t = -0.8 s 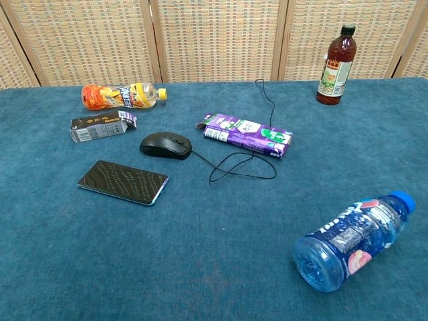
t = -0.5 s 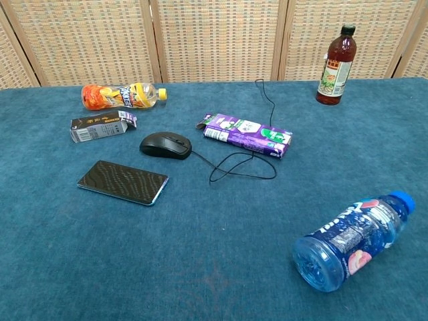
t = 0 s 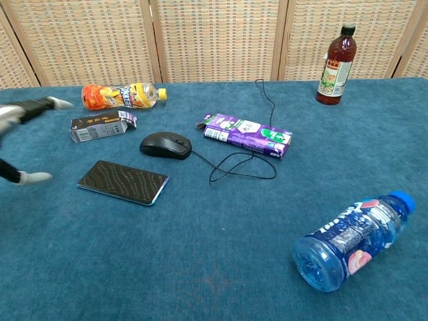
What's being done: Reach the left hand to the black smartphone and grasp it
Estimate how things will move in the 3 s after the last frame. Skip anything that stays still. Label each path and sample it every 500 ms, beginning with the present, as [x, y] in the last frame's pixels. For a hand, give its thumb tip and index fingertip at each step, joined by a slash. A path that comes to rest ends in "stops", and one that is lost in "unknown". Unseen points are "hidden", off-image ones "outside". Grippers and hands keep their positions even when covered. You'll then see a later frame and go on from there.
black smartphone: [123, 182] [123, 182] [123, 182] [124, 183] [114, 185] [105, 189] [101, 196]
left robot hand: [51, 177]/[72, 106] [100, 188]/[122, 144] [109, 200]/[132, 159] [114, 198]/[136, 167] [104, 191]/[125, 171] [94, 187]/[114, 177] [84, 196]/[106, 190]

